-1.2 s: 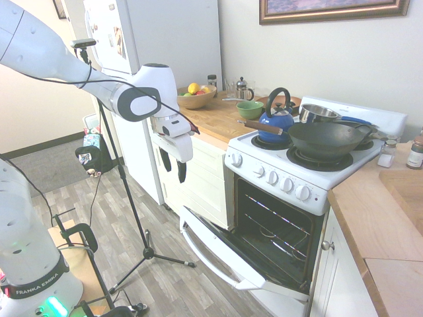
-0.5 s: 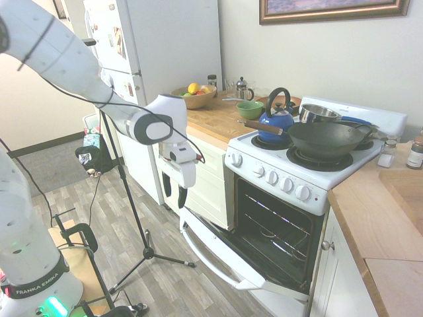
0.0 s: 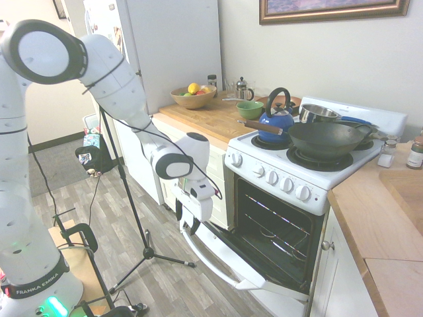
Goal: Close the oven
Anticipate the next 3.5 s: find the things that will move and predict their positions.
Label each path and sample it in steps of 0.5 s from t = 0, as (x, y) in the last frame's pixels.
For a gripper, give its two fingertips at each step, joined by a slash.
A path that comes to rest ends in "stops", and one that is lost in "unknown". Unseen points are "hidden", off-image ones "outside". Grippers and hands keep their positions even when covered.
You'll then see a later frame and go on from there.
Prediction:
white oven door: (242, 256) (242, 256) (242, 257) (240, 260) (247, 253) (260, 242) (264, 238) (266, 237)
gripper: (193, 233)/(181, 220) (203, 246)/(190, 232) (206, 257)/(193, 243) (207, 262)/(193, 249) (209, 243)/(195, 232) (227, 207)/(212, 200) (231, 199)/(216, 192) (231, 199)/(216, 192)

